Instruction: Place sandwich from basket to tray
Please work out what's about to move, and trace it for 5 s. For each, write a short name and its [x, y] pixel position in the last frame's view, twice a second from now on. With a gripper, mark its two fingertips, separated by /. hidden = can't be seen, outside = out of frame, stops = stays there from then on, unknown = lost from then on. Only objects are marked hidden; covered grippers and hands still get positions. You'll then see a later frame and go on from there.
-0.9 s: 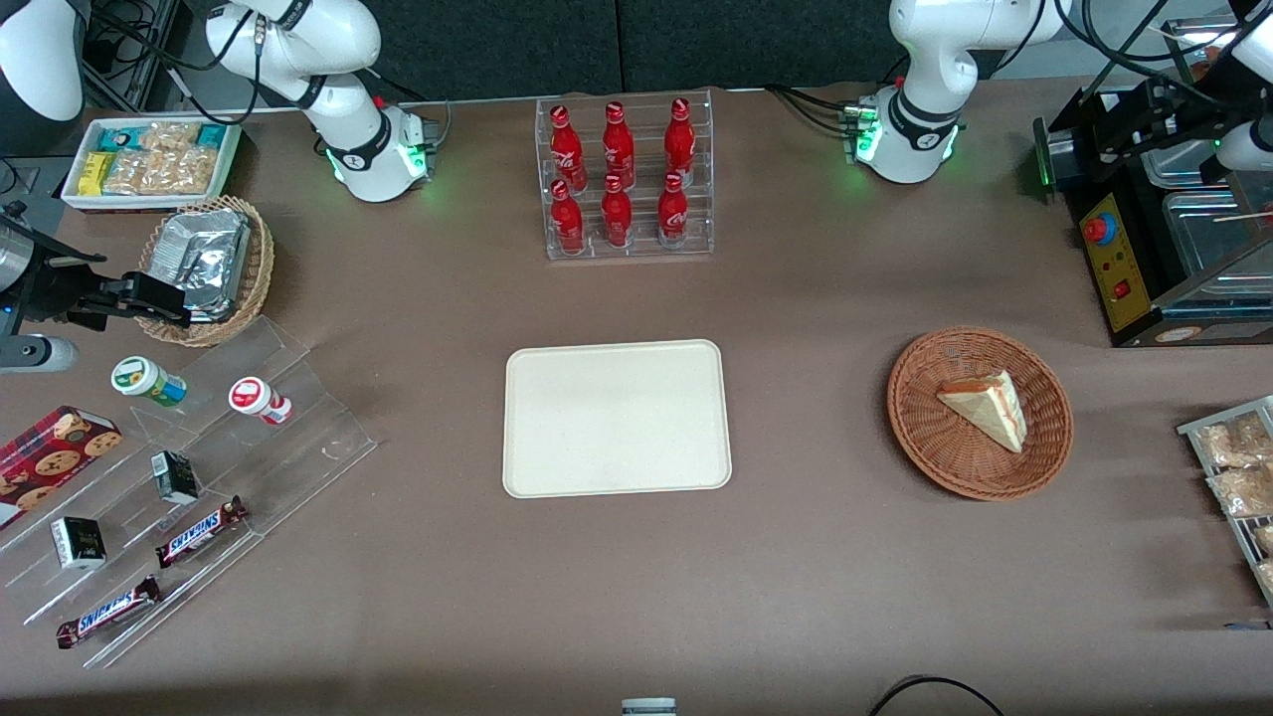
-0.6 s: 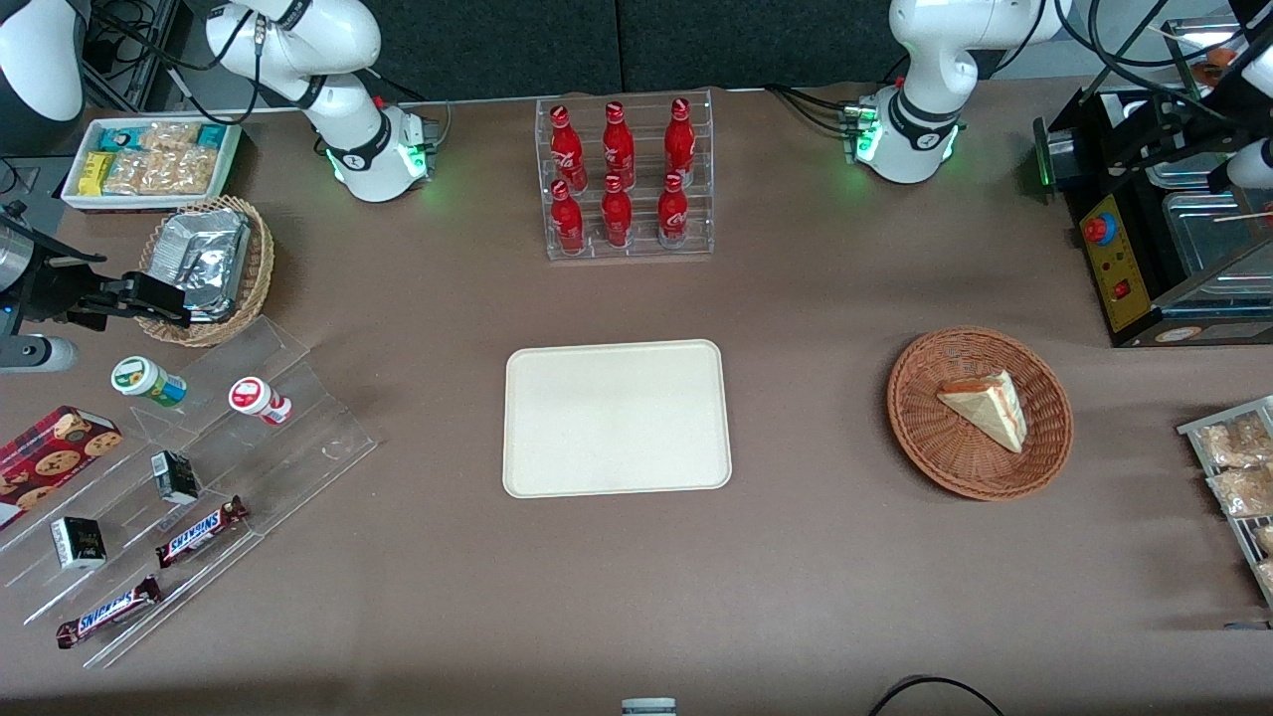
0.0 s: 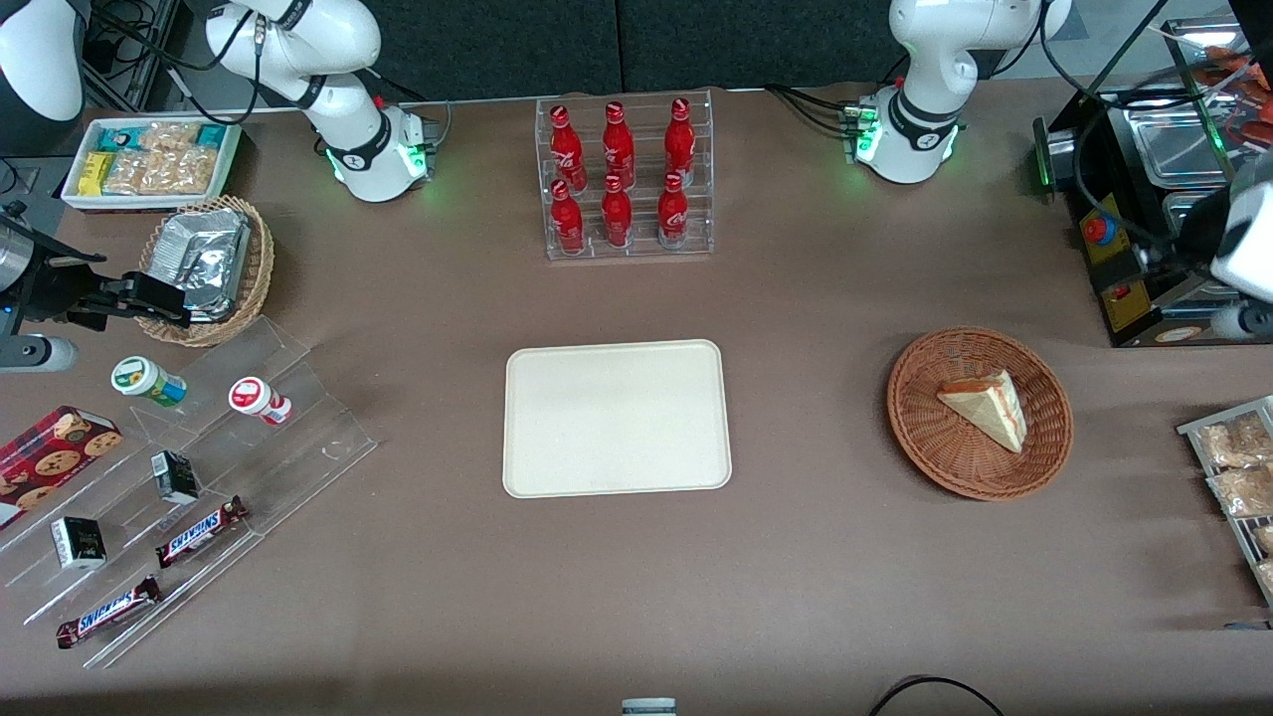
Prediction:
triangular sandwich: [989, 408] [989, 408] [989, 408] [989, 408] [990, 412] [951, 395] [881, 378] [748, 415] [672, 410] stops
gripper: [1098, 286]/[1178, 263] [1062, 378]/[1108, 337] [1004, 403]/[1038, 366] [988, 411]/[1020, 375] [989, 407]/[1005, 385] [990, 385]/[1001, 374] [872, 352]/[882, 348] [733, 385]/[743, 382] [667, 388]/[676, 387] [665, 393]/[674, 392] [663, 397]/[672, 397]

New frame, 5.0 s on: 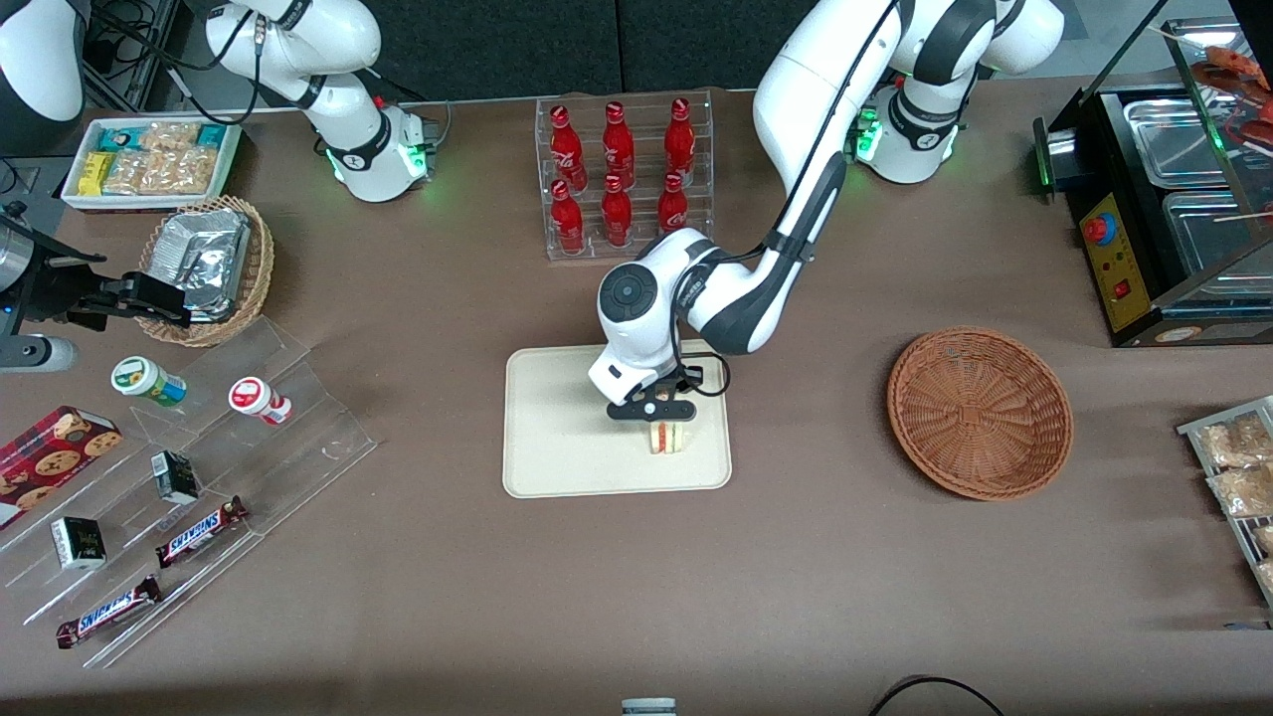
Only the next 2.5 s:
gripper: [663, 397]/[672, 397] [645, 399]/[677, 397] [676, 358]/[744, 346] [821, 350]/[893, 325] [958, 298]/[1040, 280] [1065, 233]/[1148, 221]

